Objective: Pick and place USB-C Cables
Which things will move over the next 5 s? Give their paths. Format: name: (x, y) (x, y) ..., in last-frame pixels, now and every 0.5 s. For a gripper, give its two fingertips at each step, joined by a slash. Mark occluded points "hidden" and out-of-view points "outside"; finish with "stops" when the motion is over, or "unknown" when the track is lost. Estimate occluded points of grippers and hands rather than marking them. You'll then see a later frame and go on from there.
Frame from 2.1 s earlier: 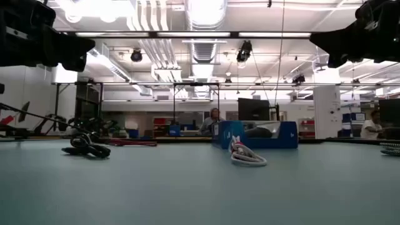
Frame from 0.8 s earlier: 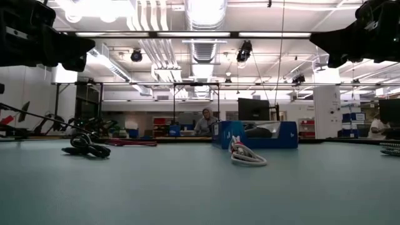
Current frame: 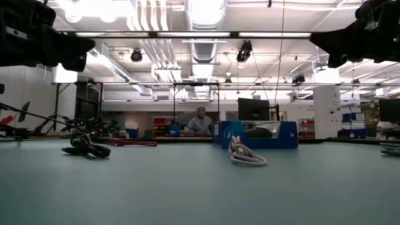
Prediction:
robot's left gripper: (92, 49)/(92, 49) (92, 49)/(92, 49) (92, 49)/(92, 49) (92, 49)/(92, 49) (93, 47)/(93, 47) (93, 34)/(93, 34) (96, 39)/(96, 39) (99, 49)/(99, 49) (100, 43)/(100, 43) (99, 36)/(99, 36) (99, 35)/(99, 35)
robot's right gripper: (308, 49)/(308, 49) (308, 49)/(308, 49) (308, 49)/(308, 49) (307, 50)/(307, 50) (307, 48)/(307, 48) (309, 28)/(309, 28) (295, 33)/(295, 33) (275, 35)/(275, 35) (230, 26)/(230, 26) (187, 36)/(187, 36) (151, 60)/(151, 60)

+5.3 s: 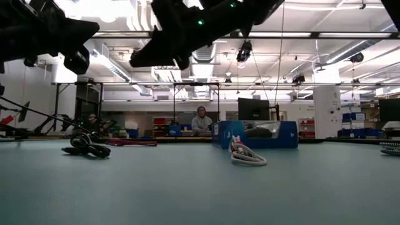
black coiled cable: (86, 147) (86, 147) (86, 147) (86, 147) (86, 147) (86, 147) (84, 135) (81, 124) (95, 90) (132, 24) (172, 5)
robot's left gripper: (99, 32)/(99, 32) (98, 27)/(98, 27) (99, 28)/(99, 28) (99, 28)/(99, 28) (99, 28)/(99, 28) (99, 28)/(99, 28) (99, 28)/(99, 28) (99, 29)/(99, 29) (100, 30)/(100, 30) (104, 28)/(104, 28) (114, 9)/(114, 9)
robot's right gripper: (129, 61)/(129, 61) (111, 63)/(111, 63) (98, 88)/(98, 88) (95, 109)/(95, 109) (85, 107)/(100, 111) (85, 145)/(106, 146) (94, 151)/(101, 151) (94, 147)/(95, 147) (112, 94)/(113, 94) (158, 38)/(158, 38) outside

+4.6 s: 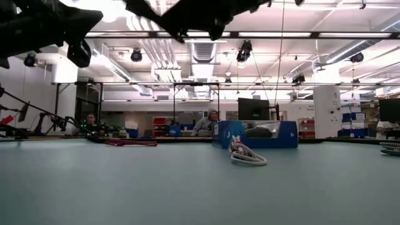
black coiled cable: (143, 6) (182, 5) (188, 4) (186, 4) (186, 4) (186, 4) (179, 8) (159, 20) hidden hidden hidden
robot's left gripper: (105, 19)/(105, 19) (123, 8)/(123, 8) outside outside (185, 3)/outside outside outside (120, 32)/(120, 31) outside outside outside
robot's right gripper: (162, 19)/(162, 19) outside outside outside outside outside/(183, 0) outside/(194, 13) outside/(238, 2) outside/(236, 4) (231, 18)/(232, 24) (232, 24)/(234, 29)

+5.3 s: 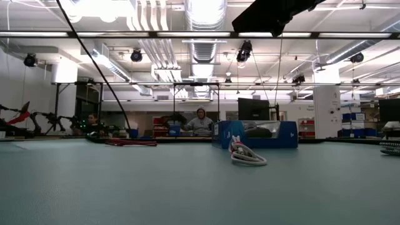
robot's left gripper: outside outside outside outside outside outside outside outside outside (32, 31)/(23, 20) (120, 83)/(117, 81)
robot's right gripper: (232, 24)/(234, 29) (234, 29)/(235, 34) (234, 31)/(235, 35) (234, 31)/(236, 35) (236, 34)/(237, 38) (237, 36)/(238, 40) (237, 36)/(238, 40) (237, 37)/(238, 41) (240, 41)/(241, 45) (245, 43)/(244, 48) (250, 57)/(249, 62)

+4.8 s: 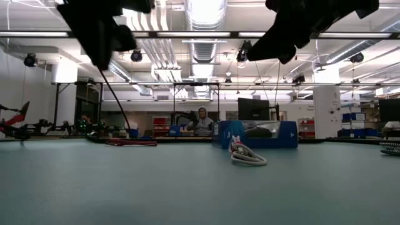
robot's left gripper: (104, 68)/(99, 64) (129, 101)/(126, 100) (136, 114)/(134, 115) (123, 110)/(122, 109) (129, 120)/(130, 120) (130, 131)/(132, 131) (134, 132)/(137, 132) (138, 133)/(141, 133) (132, 140)/(135, 141) (133, 140)/(135, 141) (135, 141)/(135, 141)

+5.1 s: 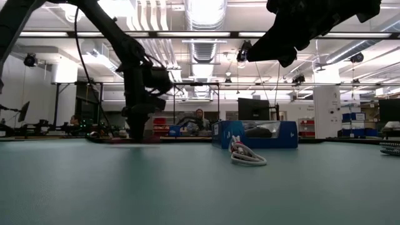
red coiled cable: (133, 140) (159, 84) hidden hidden hidden hidden (183, 1) (184, 1) (182, 5) (173, 12) (140, 22)
robot's left gripper: (137, 137)/(137, 137) (164, 80)/(164, 80) (174, 23)/(174, 22) outside outside outside outside outside outside outside (144, 20)/(144, 18)
robot's right gripper: (247, 53)/(246, 57) (246, 53)/(246, 56) (244, 36)/(243, 40) (248, 34)/(246, 37) (250, 33)/(248, 37) (250, 34)/(247, 37) (250, 35)/(248, 38) (250, 36)/(248, 39) (250, 36)/(248, 39) (250, 19)/(247, 22) (252, 21)/(250, 24)

